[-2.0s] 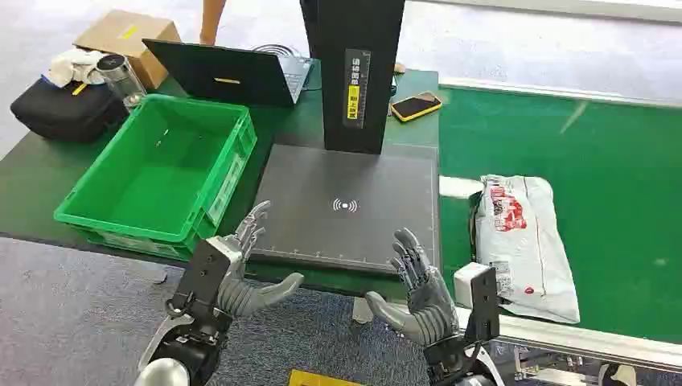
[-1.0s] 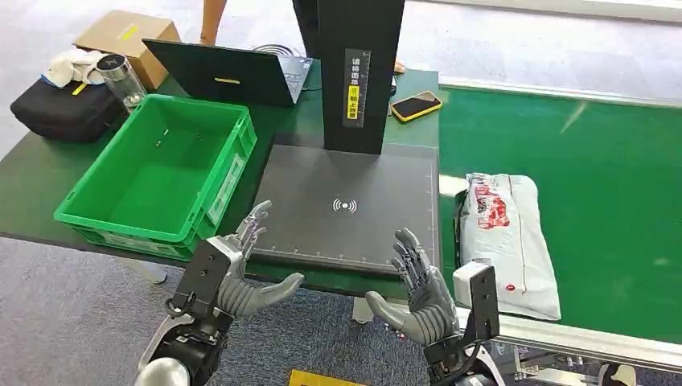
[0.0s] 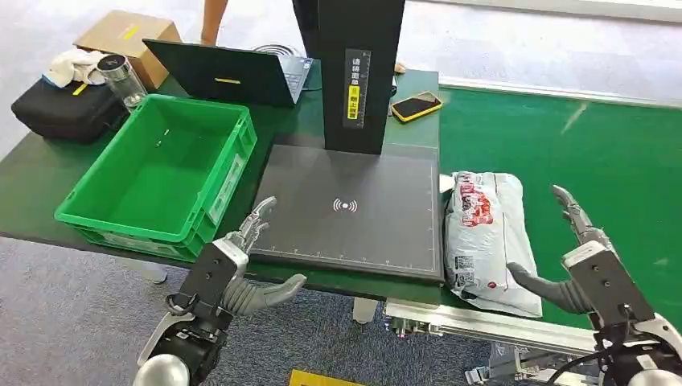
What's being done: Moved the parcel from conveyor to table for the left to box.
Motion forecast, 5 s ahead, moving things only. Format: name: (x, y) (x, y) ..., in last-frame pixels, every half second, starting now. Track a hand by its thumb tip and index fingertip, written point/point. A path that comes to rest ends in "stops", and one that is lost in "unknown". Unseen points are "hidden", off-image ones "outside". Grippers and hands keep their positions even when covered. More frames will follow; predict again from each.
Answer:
white parcel bag with red print: (489, 242) (486, 241) (484, 240) (477, 236) (482, 238) (482, 238) (482, 238) (482, 239) (481, 244) (481, 250) (485, 261)
left robot hand: (305, 277)/(275, 198) (307, 278)/(279, 199) (309, 279)/(282, 199) (311, 271)/(285, 193) (306, 265)/(277, 190) (309, 263)/(282, 188) (313, 260)/(286, 185) (316, 259)/(290, 184) (317, 263)/(292, 189) (319, 267)/(294, 193) (317, 268)/(292, 194)
right robot hand: (508, 265)/(554, 187) (578, 296)/(586, 215) (647, 327)/(617, 243) (571, 259)/(558, 187) (501, 239)/(484, 177) (494, 252)/(478, 199) (487, 265)/(473, 221) (482, 276)/(469, 241) (481, 282)/(471, 250) (480, 289)/(472, 259) (478, 293)/(472, 262)

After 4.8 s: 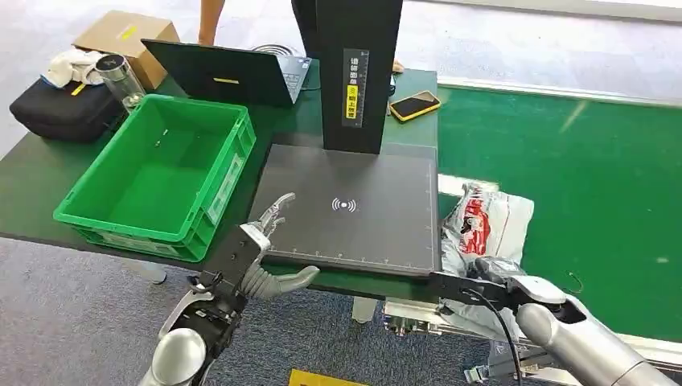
white parcel bag with red print: (483, 258) (489, 265) (488, 244) (509, 196) (546, 168) (563, 152) (512, 155) (461, 157) (410, 159) (373, 175) (354, 189)
left robot hand: (319, 269)/(294, 195) (314, 267)/(289, 193) (307, 269)/(279, 195) (302, 269)/(272, 195) (304, 268)/(274, 193) (304, 270)/(275, 194) (309, 270)/(282, 193) (315, 270)/(288, 193) (321, 271)/(295, 192) (327, 272)/(304, 192) (331, 273)/(312, 195)
right robot hand: (480, 292)/(472, 262) (476, 294)/(471, 261) (461, 269)/(468, 232) (522, 195)/(535, 160) (589, 155)/(593, 141) (627, 147)/(620, 131) (562, 141)/(558, 125) (497, 134)/(497, 119) (432, 128)/(435, 113) (386, 144)/(385, 129) (361, 160)/(362, 148)

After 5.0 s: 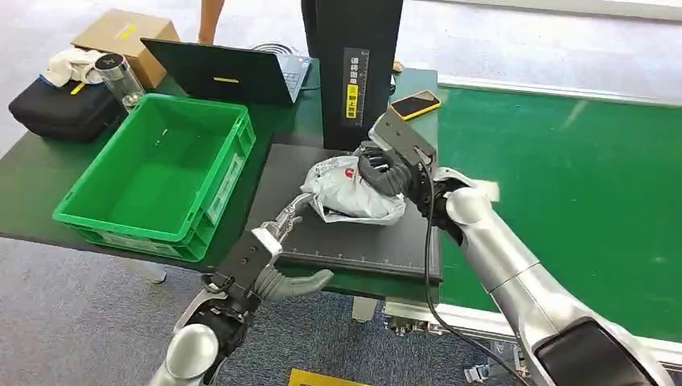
white parcel bag with red print: (354, 189) (361, 198) (362, 207) (362, 216) stops
white parcel bag with red print: hidden hidden hidden hidden hidden hidden (679, 210) (677, 212) (675, 216) (671, 220) (669, 224)
left robot hand: (331, 273)/(312, 195) (332, 275)/(313, 196) (333, 276)/(314, 197) (334, 276)/(315, 197) (332, 276)/(312, 198) (326, 277)/(303, 200) (320, 278)/(294, 203) (315, 280)/(288, 205) (325, 291)/(300, 214) (356, 311)/(338, 231) (365, 310)/(354, 227)
right robot hand: (361, 160)/(362, 148) (368, 176)/(362, 156) (362, 180)/(361, 142) (355, 183)/(361, 129) (368, 194)/(377, 136) (409, 214)/(418, 174) (450, 235)/(459, 213) (476, 260)/(490, 242) (482, 276)/(505, 249) (472, 272)/(500, 234) (459, 264)/(486, 226)

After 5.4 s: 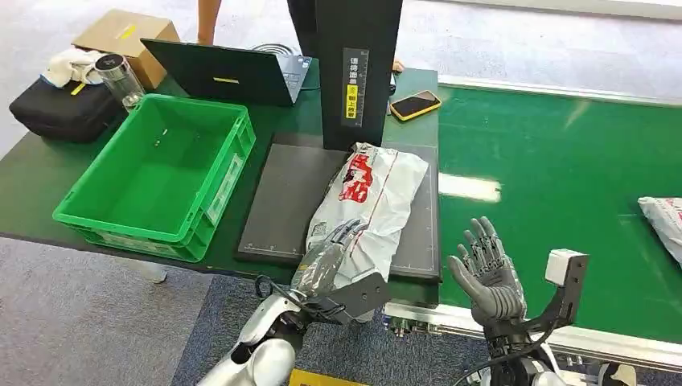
white parcel bag with red print: (667, 227) (664, 233) (662, 239) (659, 245) (656, 250) (653, 253) (649, 256) (644, 257) (638, 256) (633, 256) (627, 255)
left robot hand: (373, 308)/(368, 224) (381, 307)/(378, 223) (385, 303)/(384, 220) (388, 300)/(388, 222) (396, 302)/(399, 227) (404, 296)/(407, 215) (396, 282)/(391, 185) (380, 270)/(354, 174) (370, 278)/(347, 193) (362, 290)/(348, 218) (357, 284)/(344, 231)

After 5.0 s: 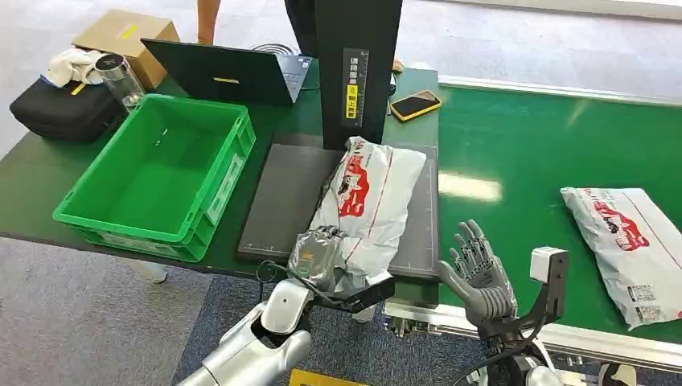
white parcel bag with red print: (363, 215) (344, 213) (344, 213) (351, 193) (304, 141) (257, 88) (210, 36) (179, 63) (149, 90) (146, 109) (161, 122)
white parcel bag with red print: (627, 255) (620, 254) (613, 252) (606, 251) (599, 250) (592, 248) (585, 247) (578, 246) (571, 245) (563, 243) (556, 241)
left robot hand: (357, 284)/(344, 231) (354, 278)/(342, 238) (354, 278)/(342, 238) (346, 247)/(328, 211) (305, 187)/(282, 151) (265, 127)/(235, 92) (224, 66)/(189, 32) (204, 85)/(172, 58) (184, 104)/(156, 84) (182, 112)/(151, 89) (191, 113)/(154, 82)

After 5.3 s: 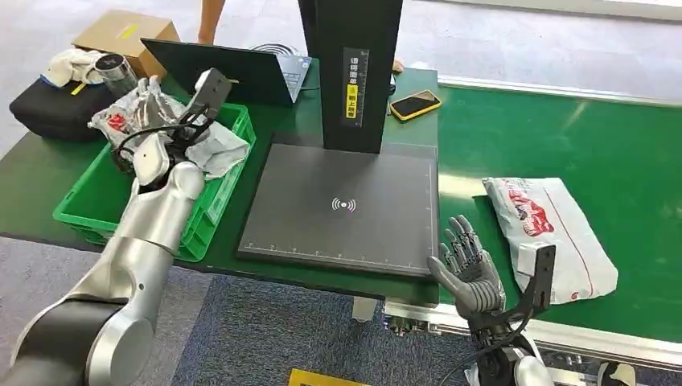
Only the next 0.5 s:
left robot hand: (197, 113)/(156, 78) (266, 121)/(213, 52)

